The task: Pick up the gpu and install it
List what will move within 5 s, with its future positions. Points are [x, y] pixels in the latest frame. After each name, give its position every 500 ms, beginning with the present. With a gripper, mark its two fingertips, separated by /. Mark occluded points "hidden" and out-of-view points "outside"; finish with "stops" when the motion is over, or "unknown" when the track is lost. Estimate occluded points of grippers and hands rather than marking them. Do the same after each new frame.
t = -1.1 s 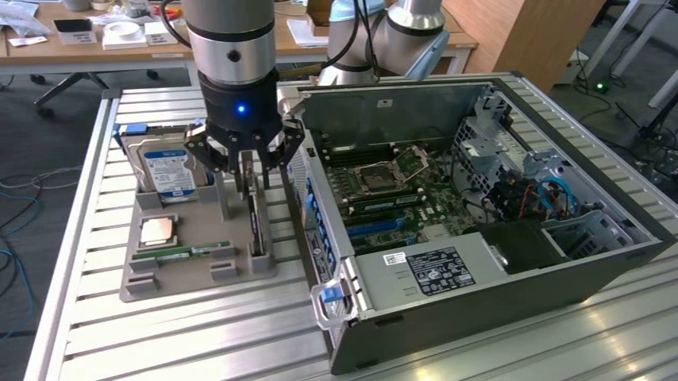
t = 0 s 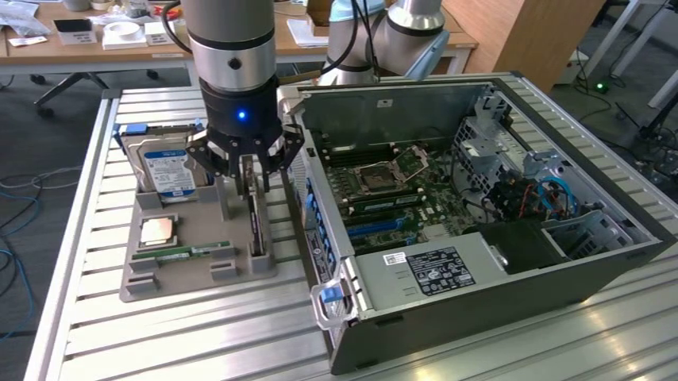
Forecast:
gripper: [266, 186]/[242, 188] [266, 186]/[242, 188] [266, 186]/[242, 188] [266, 189]/[242, 191] [266, 193]/[243, 195] [266, 193]/[243, 195] [266, 193]/[243, 195] [266, 194]/[243, 196] [266, 198]/[244, 200] [267, 202]/[244, 204] [267, 204]/[245, 207]

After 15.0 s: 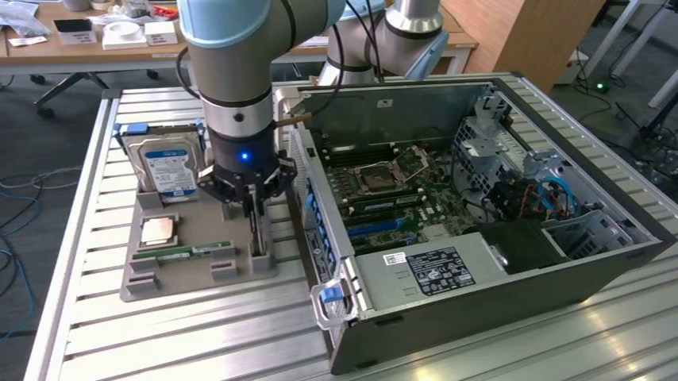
graphics card: [254, 206] [254, 203] [253, 199] [252, 195] [252, 188] [251, 181] [250, 174] [249, 166] [249, 159] [248, 151] [247, 142]
gripper: [260, 209]/[249, 210] [259, 206]/[249, 207] [259, 202]/[248, 203] [259, 197]/[247, 198] [258, 190]/[247, 191] [257, 182]/[246, 183] [256, 174]/[245, 175] [256, 166]/[244, 167] [255, 158]/[243, 160] [254, 151]/[242, 153] [254, 143]/[240, 144]

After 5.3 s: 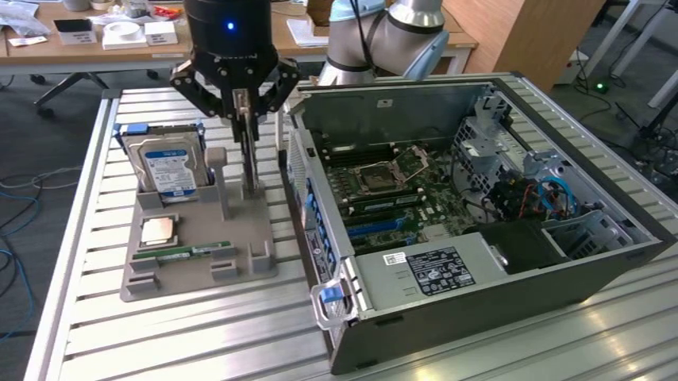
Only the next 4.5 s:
graphics card: [247, 137] [246, 127] [246, 120] [245, 116] [245, 115] [246, 114] [248, 113] [254, 112] [263, 111] [271, 111]
gripper: [253, 136]/[240, 137] [252, 124]/[238, 125] [252, 117]/[238, 118] [251, 115]/[237, 115] [251, 112]/[237, 112] [251, 112]/[237, 112] [254, 111]/[240, 112] [259, 111]/[245, 112] [268, 110]/[254, 111] [277, 109]/[263, 110]

